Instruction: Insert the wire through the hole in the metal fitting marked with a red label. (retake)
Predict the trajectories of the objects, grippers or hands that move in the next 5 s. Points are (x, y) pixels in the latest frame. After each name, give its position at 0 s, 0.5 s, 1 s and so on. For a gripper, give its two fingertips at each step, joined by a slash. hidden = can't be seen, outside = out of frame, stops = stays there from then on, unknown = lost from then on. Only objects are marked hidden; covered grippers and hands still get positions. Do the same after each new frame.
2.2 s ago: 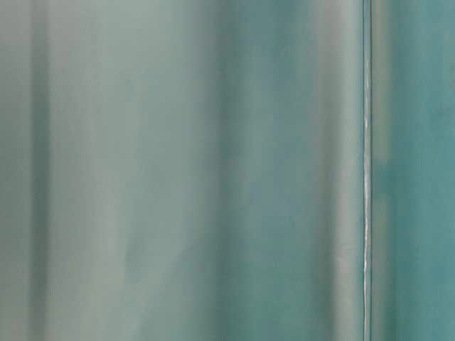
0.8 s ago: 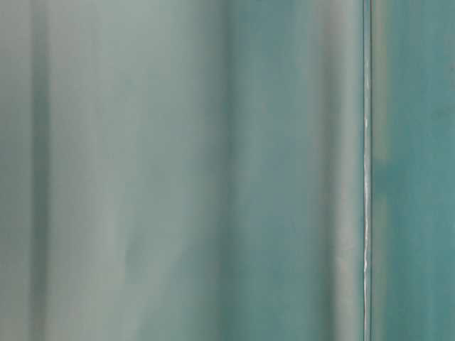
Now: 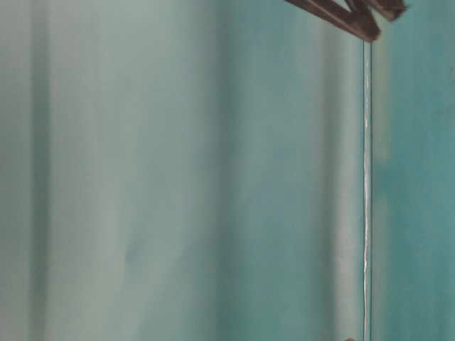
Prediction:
thin white wire: hidden hidden hidden hidden hidden hidden hidden hidden (385, 76) (386, 73) (408, 75)
right gripper: (375, 38)/(399, 14) (414, 54)/(430, 28) (452, 70)/(454, 41) (454, 79)/(454, 55) (454, 93)/(454, 77) (454, 90)/(454, 81) (450, 88)/(450, 84) (410, 88)/(415, 82) (379, 87)/(388, 79) (380, 76)/(390, 67) (402, 63)/(414, 54)
left gripper: outside (356, 338)/(364, 340) (358, 337)/(368, 340) (359, 337)/(368, 340) (360, 339)/(368, 340) (360, 339)/(368, 340) (359, 339)/(368, 340) (358, 338)/(367, 340) (354, 335)/(363, 339) (367, 318)/(378, 322) (401, 310)/(414, 314)

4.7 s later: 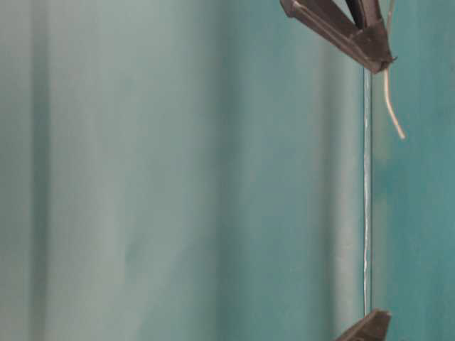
thin white wire: (386, 71) (422, 77) hidden hidden hidden hidden hidden hidden hidden hidden hidden
right gripper: (380, 70)/(391, 62) (415, 59)/(427, 50) outside outside outside outside outside outside outside outside outside
left gripper: (377, 310)/(389, 314) (415, 309)/(429, 313) outside outside outside outside outside outside outside outside outside

